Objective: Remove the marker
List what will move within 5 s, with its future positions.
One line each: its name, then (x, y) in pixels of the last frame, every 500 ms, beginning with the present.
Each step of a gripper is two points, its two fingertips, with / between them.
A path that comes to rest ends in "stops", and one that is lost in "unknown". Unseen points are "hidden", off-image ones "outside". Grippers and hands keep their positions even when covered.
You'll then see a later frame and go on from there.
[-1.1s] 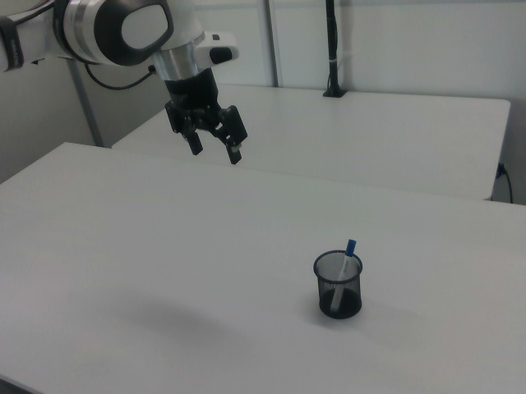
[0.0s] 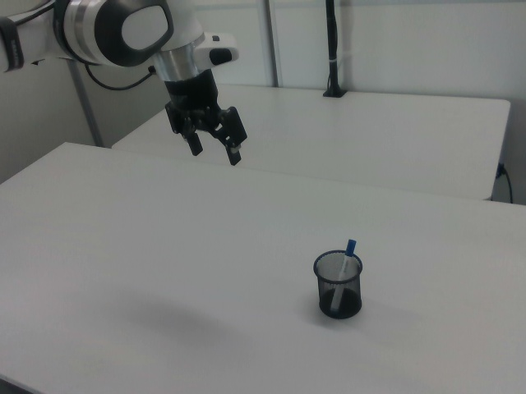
white marker with blue cap: (343, 276) (343, 276) (343, 276) (343, 276) (343, 276) (342, 277) (316, 269) (281, 260) (246, 250) (228, 260) (215, 275)
gripper: (236, 162)/(201, 154) (261, 179)/(220, 175) (319, 202)/(278, 199) (350, 229)/(311, 224) (356, 248)/(332, 244) (353, 247)/(346, 246) (359, 220)/(352, 219) (319, 168)/(311, 166) (260, 214)/(253, 212) (231, 248)/(225, 246) (235, 258)/(229, 256)

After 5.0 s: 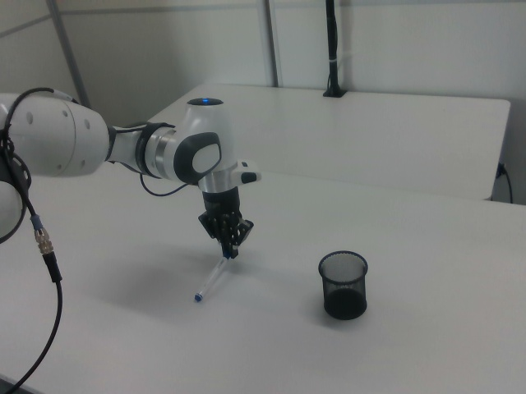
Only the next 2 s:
gripper: (234, 257)/(229, 256) (245, 260)/(225, 254) (250, 208)/(220, 199) (220, 167)/(191, 153) (220, 168)/(184, 159)

